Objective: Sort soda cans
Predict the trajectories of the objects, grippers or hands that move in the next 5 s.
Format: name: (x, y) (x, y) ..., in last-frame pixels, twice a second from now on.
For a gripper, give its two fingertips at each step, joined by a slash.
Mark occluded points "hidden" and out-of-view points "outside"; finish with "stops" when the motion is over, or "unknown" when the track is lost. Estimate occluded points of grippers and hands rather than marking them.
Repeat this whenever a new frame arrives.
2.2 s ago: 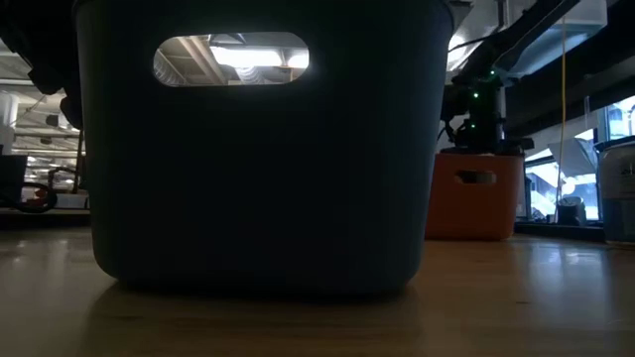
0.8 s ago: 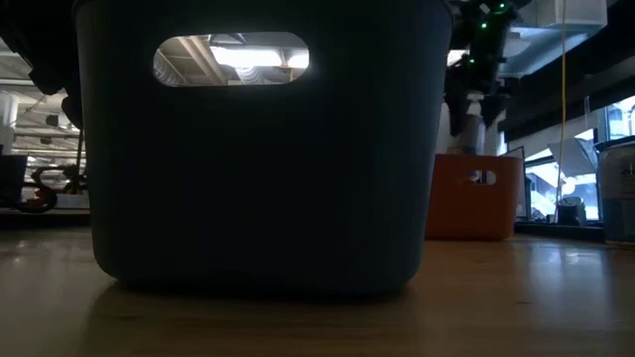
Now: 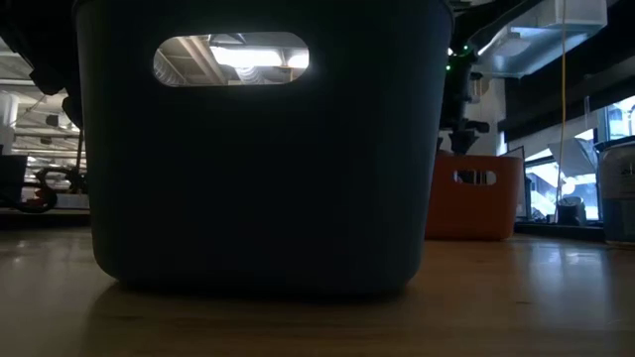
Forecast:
silver and blue soda can: (624, 194) (624, 194) (624, 194) (624, 194) (624, 194) (624, 194) (624, 194) (624, 194) (624, 194) (614, 183) (604, 173)
right gripper: (427, 167)/(457, 165) (425, 173)/(455, 171) (429, 182)/(462, 180) (433, 175)/(468, 173) (489, 139)/(508, 135) (536, 143)/(544, 140) (601, 152)/(633, 147) (631, 165)/(633, 159) (631, 175)/(633, 169) (620, 162)/(633, 157) (608, 150)/(632, 145)

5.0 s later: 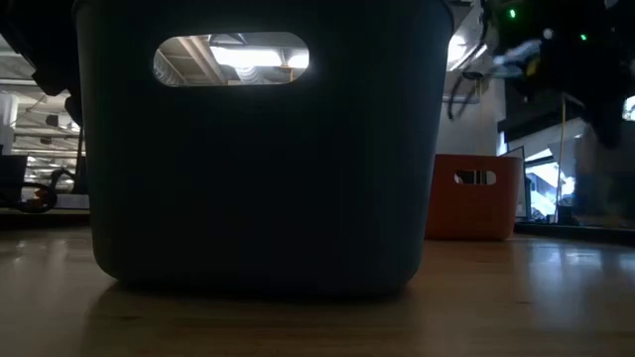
silver and blue soda can: (604, 173) (556, 105) (479, 96) (451, 152) hidden hidden hidden hidden hidden hidden hidden
right gripper: (608, 150)/(632, 145) (559, 74)/(589, 64) (486, 73)/(513, 63) (451, 136)/(470, 120) (420, 164)/(441, 156) (413, 166)/(436, 160) (409, 161)/(433, 156) (437, 133)/(452, 129) (499, 91)/(510, 83) (574, 86)/(595, 68) outside

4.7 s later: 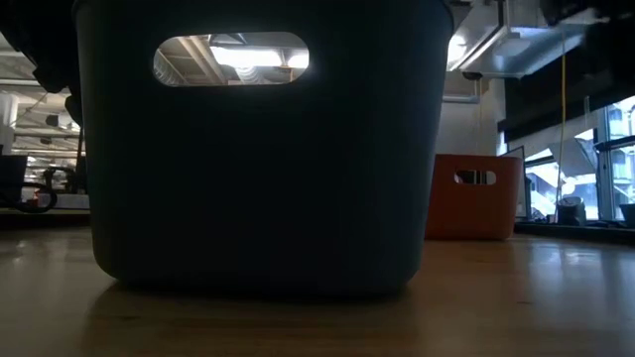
silver and blue soda can: hidden hidden hidden hidden hidden hidden hidden (633, 167) (579, 116) (514, 92) (485, 128)
left gripper: (140, 152)/(130, 157) (140, 152)/(130, 157) (140, 152)/(130, 157) (140, 152)/(130, 157) (140, 152)/(130, 157) (140, 152)/(130, 157) (140, 152)/(130, 157) (140, 152)/(130, 157) (151, 142)/(142, 154) (169, 131)/(163, 151) (176, 127)/(172, 150)
right gripper: (605, 99)/(630, 79) outside outside outside outside outside outside outside (549, 56)/(593, 58) (515, 73)/(556, 69) (480, 114)/(515, 104)

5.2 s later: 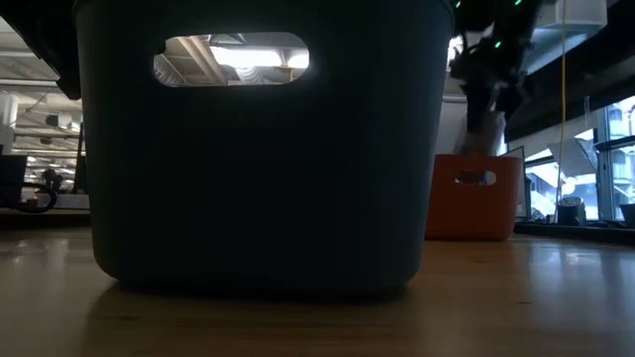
silver and blue soda can: (478, 148) (473, 164) (468, 180) (466, 186) stops
dark blue plastic bin: (262, 141) (262, 141) (262, 141) (262, 141) (262, 141) (262, 141) (262, 141) (262, 141) (271, 146) (294, 160) (317, 175)
left gripper: (176, 127)/(172, 150) (176, 127)/(172, 150) (176, 127)/(172, 150) (175, 125)/(171, 149) (172, 118)/(169, 144) (171, 115)/(169, 142) (171, 115)/(169, 142) (172, 114)/(170, 141) stops
right gripper: (472, 134)/(504, 123) (464, 150)/(494, 143) (455, 167)/(483, 163) (445, 155)/(474, 151) (425, 109)/(452, 100) (388, 70)/(416, 62) (365, 65)/(390, 60) (362, 97)/(383, 93) (361, 114)/(375, 112) (358, 125)/(370, 124) (355, 137)/(365, 137)

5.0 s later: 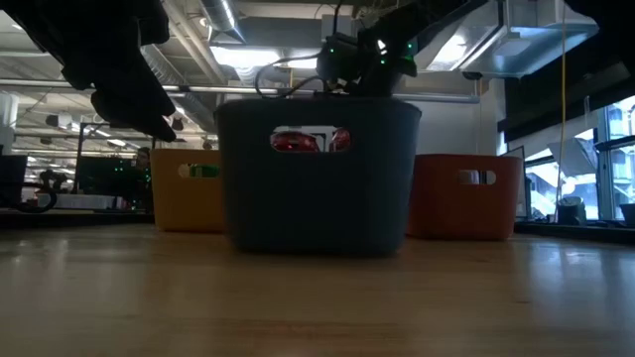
dark blue plastic bin: (317, 175) (304, 183) (316, 187) (320, 186) (324, 186) (325, 191) (331, 190) (332, 189) (328, 192) stops
left gripper: (175, 110)/(176, 139) (179, 109)/(178, 138) (183, 109)/(179, 138) (185, 109)/(180, 137) (188, 110)/(182, 137) (192, 113)/(185, 138) stops
right gripper: (355, 137)/(365, 137) (345, 157)/(353, 157) (350, 167)/(358, 167) (348, 168)/(356, 168) (347, 169)/(355, 169) (349, 173)/(357, 173) (347, 174)/(355, 174) (345, 168)/(357, 168) (344, 154)/(361, 154) (330, 121)/(336, 123) (319, 160)/(324, 160)

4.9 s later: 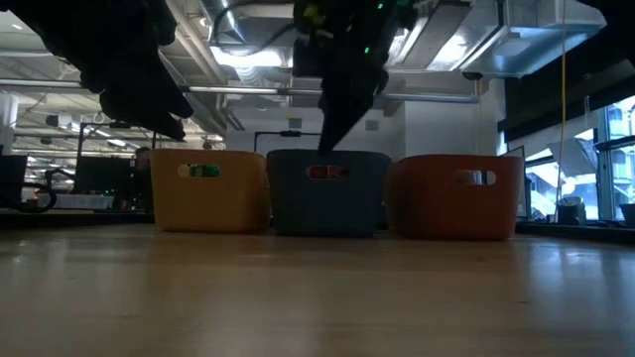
left gripper: (192, 113)/(185, 138) (192, 114)/(184, 138) (192, 114)/(184, 138) (205, 102)/(200, 127) (222, 83)/(209, 110) (237, 42)/(187, 77) (191, 47)/(151, 93) (168, 61)/(133, 110) (163, 75)/(129, 119) stops
right gripper: (319, 155)/(324, 155) (319, 181)/(324, 181) (332, 144)/(337, 145) (389, 117)/(395, 118) (440, 85)/(453, 93) (468, 43)/(503, 82) (491, 50)/(524, 89) (495, 76)/(517, 122) (492, 94)/(506, 142) stops

